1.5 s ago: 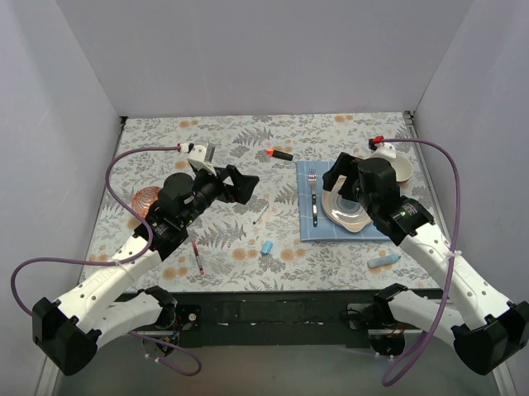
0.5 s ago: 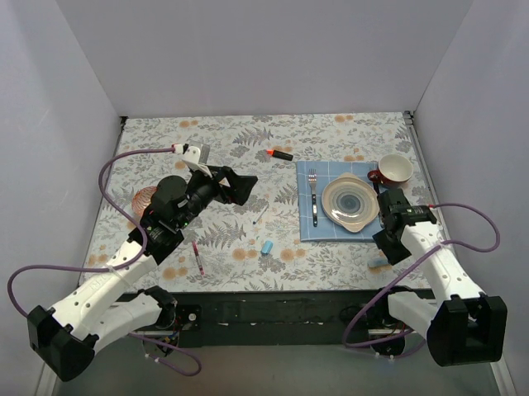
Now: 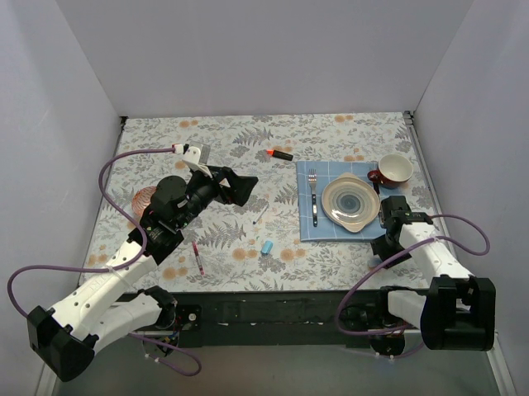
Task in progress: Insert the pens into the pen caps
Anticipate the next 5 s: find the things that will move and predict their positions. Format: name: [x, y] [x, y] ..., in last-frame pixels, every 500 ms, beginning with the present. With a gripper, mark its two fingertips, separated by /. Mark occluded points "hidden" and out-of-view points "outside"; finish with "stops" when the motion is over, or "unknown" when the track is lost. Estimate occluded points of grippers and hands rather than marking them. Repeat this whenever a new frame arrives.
light blue highlighter: [383, 259] [369, 238] [356, 217] [323, 203] hidden hidden hidden [304, 207] [325, 198] [342, 203] [344, 206]
robot's left gripper: [230, 168]/[257, 176] [232, 169]/[258, 179] [239, 164]/[265, 169] [278, 182]/[294, 180] [298, 191]/[311, 191] [308, 196]/[311, 197] [308, 197]/[310, 198] [307, 197]/[312, 203] [267, 197]/[288, 203] [264, 237]/[282, 242] [260, 244]/[275, 249]
robot's right gripper: [377, 255]/[383, 266] [379, 258]/[382, 264] [379, 235]/[384, 239] [320, 210]/[325, 211] [300, 211]/[304, 210] [298, 211]/[304, 210] [291, 225]/[293, 222] [294, 226]/[294, 225] [316, 214]/[317, 214] [331, 219]/[333, 219] [332, 221]/[333, 221]

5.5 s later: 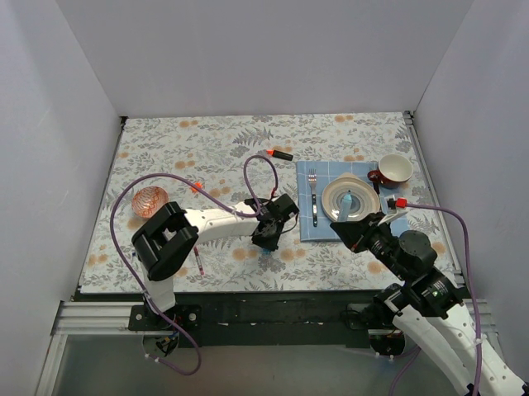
light blue highlighter: [345, 207] [329, 215] [304, 225] [285, 226] [281, 226] [280, 226] [279, 222] [279, 220] [280, 208] [284, 214] [283, 221]
light blue cap: [267, 248] [272, 222] [274, 197] [274, 203] [276, 205] [275, 210] [276, 207] [276, 206] [277, 193] [282, 197] [281, 203]
robot's left gripper: [264, 246]/[269, 248] [264, 208]/[270, 207] [272, 192]/[278, 191] [273, 202]/[278, 201] [275, 204]/[280, 202] [274, 210]/[279, 208] [275, 208]/[280, 206] [275, 207]/[280, 206] [272, 217]/[287, 214] [279, 205]/[290, 211] [281, 201]/[289, 208]
robot's right gripper: [333, 223]/[334, 223] [317, 237]/[319, 236] [295, 247]/[296, 246] [281, 243]/[282, 242] [278, 244]/[279, 243] [277, 243]/[278, 242] [276, 237]/[278, 237] [277, 235]/[279, 234] [276, 223]/[277, 222] [278, 231]/[279, 230] [278, 238]/[279, 237]

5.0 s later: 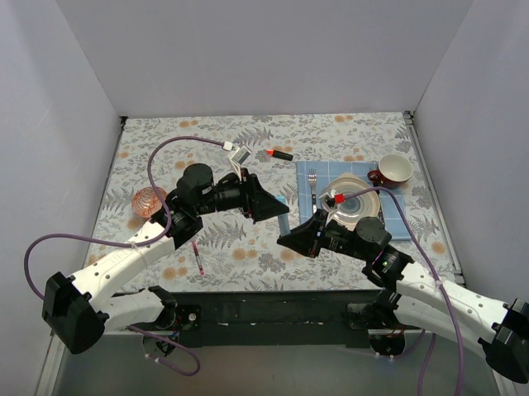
light blue highlighter: [283, 221] [283, 224] [282, 228] [278, 222] [281, 214] [257, 208] [241, 218] [234, 222] stops
light blue cap: [281, 203] [281, 208] [280, 212] [274, 204] [274, 199] [254, 192] [239, 203] [235, 208] stops
robot's left gripper: [281, 201]/[289, 208] [284, 202]/[287, 207] [284, 209]/[285, 211] [279, 201]/[280, 203] [279, 192]/[280, 194] [256, 186]/[260, 184] [236, 200]/[241, 199] [229, 206]/[240, 203] [200, 197]/[215, 190] [191, 234]/[203, 228] [192, 249]/[199, 244]
robot's right gripper: [278, 238]/[279, 237] [278, 242]/[279, 241] [277, 246]/[278, 245] [274, 237]/[275, 236] [281, 228]/[282, 227] [300, 235]/[307, 224] [302, 234]/[311, 225] [303, 235]/[312, 226] stops

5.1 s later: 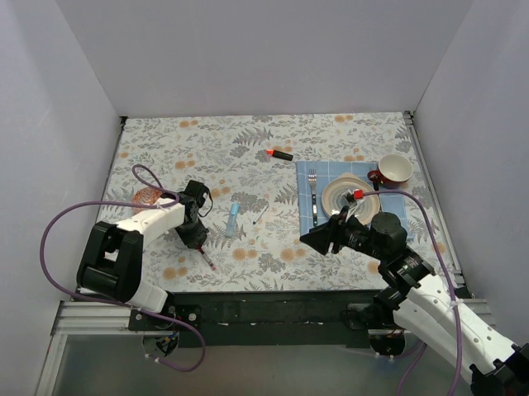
thin pink-red pen: [205, 256] [215, 252] [246, 233] [250, 232] [253, 232] [277, 234] [297, 229] [307, 224] [313, 220] [316, 218] [319, 217]
robot's left gripper: [195, 247]/[199, 245] [206, 241]/[210, 239] [244, 218]/[246, 217] [248, 219]/[250, 218] [239, 211]/[253, 205] [175, 202]/[198, 179] [149, 197]/[172, 173] [172, 175]/[200, 161] [202, 149]/[219, 139] [255, 151]/[270, 146] [259, 160]/[273, 157]
robot's right gripper: [300, 237]/[309, 230] [290, 241]/[298, 235] [261, 247]/[267, 243] [244, 245]/[246, 243] [246, 245]/[246, 245] [270, 246]/[270, 246] [291, 240]/[291, 240] [311, 225]/[311, 225] stops

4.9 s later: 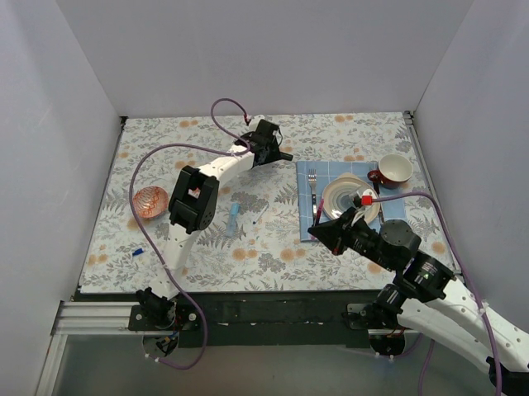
thin pink-red pen: [318, 218] [321, 216] [322, 215] [322, 215] [324, 214] [327, 213] [334, 212] [337, 212] stops
robot's left gripper: [259, 160]/[273, 156] [257, 158]/[271, 156] [255, 159]/[267, 159] [257, 158]/[266, 159] [260, 162]/[264, 162] [254, 183]/[257, 186] [257, 226]/[257, 231] [251, 248]/[250, 253] [249, 238]/[249, 253] [242, 182]/[260, 189] [241, 211]/[253, 202]
robot's right gripper: [310, 227]/[310, 227] [312, 224]/[312, 224] [313, 223]/[313, 223] [313, 223]/[313, 223] [313, 223]/[313, 223] [317, 222]/[317, 222] [326, 220]/[326, 220] stops

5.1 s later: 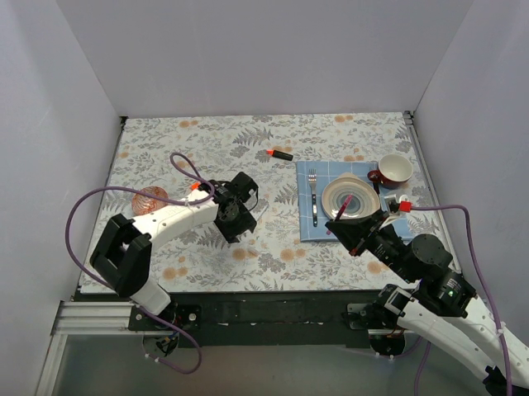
thin pink-red pen: [340, 215] [340, 215] [339, 217] [335, 219] [307, 238] [291, 237] [285, 237] [284, 239] stops
small clear pen cap: [252, 252] [252, 252] [252, 251] [252, 251] [266, 216] [278, 209] [281, 212] stops
robot's left gripper: [238, 239]/[250, 230] [245, 252]/[259, 243] [246, 254]/[256, 247] [249, 251]/[253, 248] [263, 209]/[267, 206] [275, 204]/[278, 202] [278, 208]/[281, 207] stops
robot's right gripper: [328, 221]/[328, 221] [329, 223]/[329, 223] [329, 225]/[329, 225] [323, 229]/[323, 229] [297, 253]/[297, 253] [284, 248]/[284, 248] [279, 248]/[279, 248] [278, 250]/[278, 250] stops

